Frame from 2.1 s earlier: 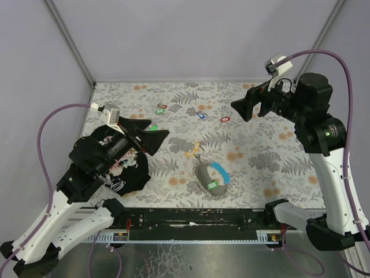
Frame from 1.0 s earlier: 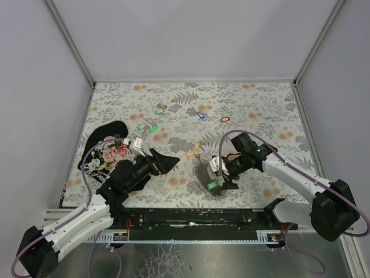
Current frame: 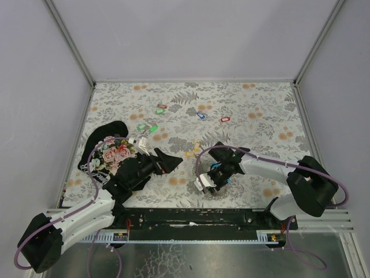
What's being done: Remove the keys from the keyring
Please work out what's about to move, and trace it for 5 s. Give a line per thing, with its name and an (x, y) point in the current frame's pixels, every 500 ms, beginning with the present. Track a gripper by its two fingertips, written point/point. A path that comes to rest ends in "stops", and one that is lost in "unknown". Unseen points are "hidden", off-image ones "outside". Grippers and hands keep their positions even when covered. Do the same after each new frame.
robot's left gripper: (172, 159)/(182, 159) (172, 160)/(182, 159) (174, 160)/(183, 161) (186, 167)/(191, 174) (194, 177)/(197, 183) (198, 172)/(200, 176) (201, 174)/(202, 178) (200, 171)/(201, 175) (200, 187)/(201, 190) (201, 186)/(204, 191) (204, 179)/(208, 184)
robot's right gripper: (210, 190)/(207, 186) (209, 189)/(208, 188) (209, 187)/(209, 187) (207, 177)/(207, 177) (206, 171)/(206, 171) stops

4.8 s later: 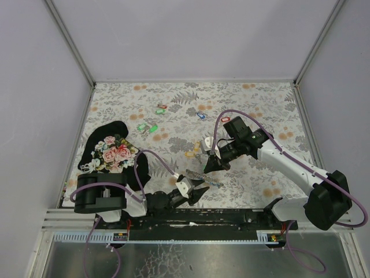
robot's left gripper: (205, 180)/(208, 185) (200, 176)/(204, 181) (199, 175)/(202, 179) (198, 177)/(201, 181) (200, 176)/(203, 179) (201, 175)/(205, 179) (200, 174)/(203, 177) (199, 172)/(203, 176) (198, 171)/(202, 174) (197, 169)/(200, 172) (195, 169)/(199, 172)

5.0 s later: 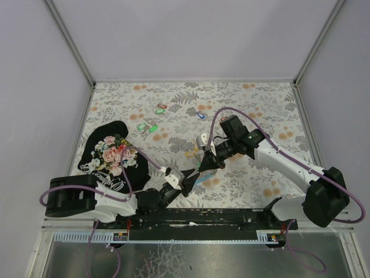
robot's left gripper: (195, 169)/(199, 173) (185, 168)/(189, 173) (192, 177)/(195, 181) (193, 177)/(195, 180) (194, 175)/(196, 177) (198, 175)/(200, 176) (196, 174)/(199, 176) (196, 175)/(198, 176) (197, 172)/(199, 173) (196, 171)/(198, 172) (194, 170)/(196, 170)

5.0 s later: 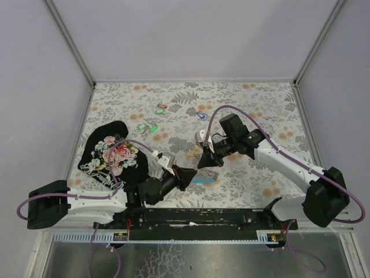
large metal keyring with blue handle: (202, 176) (201, 176) (200, 175) (201, 174) (201, 175) (200, 175) (201, 178) (198, 178) (195, 172) stops
robot's left gripper: (194, 169)/(196, 170) (194, 170)/(196, 171) (195, 170)/(197, 171) (195, 170)/(197, 170) (196, 170)/(196, 170) (195, 169)/(195, 169) (190, 168)/(190, 168) (191, 170)/(192, 171) (188, 164)/(190, 166) (189, 162)/(191, 164) (191, 164)/(193, 166)
robot's right gripper: (198, 167)/(198, 167) (198, 166)/(198, 166) (197, 165)/(197, 165) (197, 166)/(197, 166) (197, 165)/(197, 165) (196, 166)/(196, 166) (198, 169)/(198, 169) (199, 170)/(199, 170) (194, 159)/(194, 159) stops

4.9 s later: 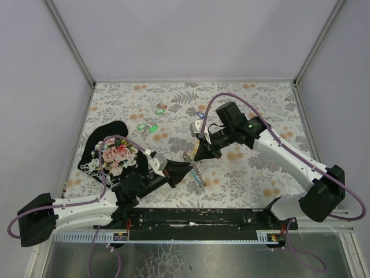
key with green tag: hidden hidden hidden hidden (193, 152) (194, 153) (198, 160) (198, 163) (197, 162) (196, 160) (193, 158)
robot's left gripper: (191, 163)/(192, 166) (193, 166)/(194, 167) (193, 163)/(194, 164) (192, 160)/(194, 162) (190, 157)/(191, 159) (190, 158)/(191, 158) (192, 159)/(192, 159) (190, 159)/(192, 160) (183, 161)/(185, 163) (188, 162)/(189, 164) (190, 161)/(191, 164)

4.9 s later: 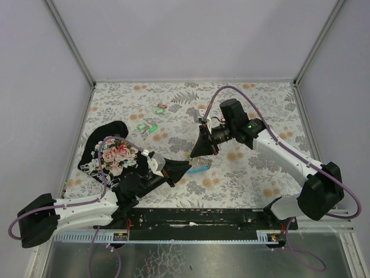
large metal keyring with blue handle: (196, 166) (196, 166) (195, 167) (197, 169) (198, 170) (198, 171) (201, 172) (200, 174) (200, 174) (202, 173) (203, 173)
robot's left gripper: (190, 162)/(191, 164) (189, 159)/(191, 162) (182, 155)/(184, 158) (184, 160)/(186, 163) (192, 165)/(193, 167) (195, 165)/(196, 168) (197, 165)/(198, 167) stops
robot's right gripper: (191, 155)/(191, 155) (191, 156)/(191, 156) (192, 157)/(192, 157) (196, 156)/(196, 156) (200, 162)/(200, 162) stops

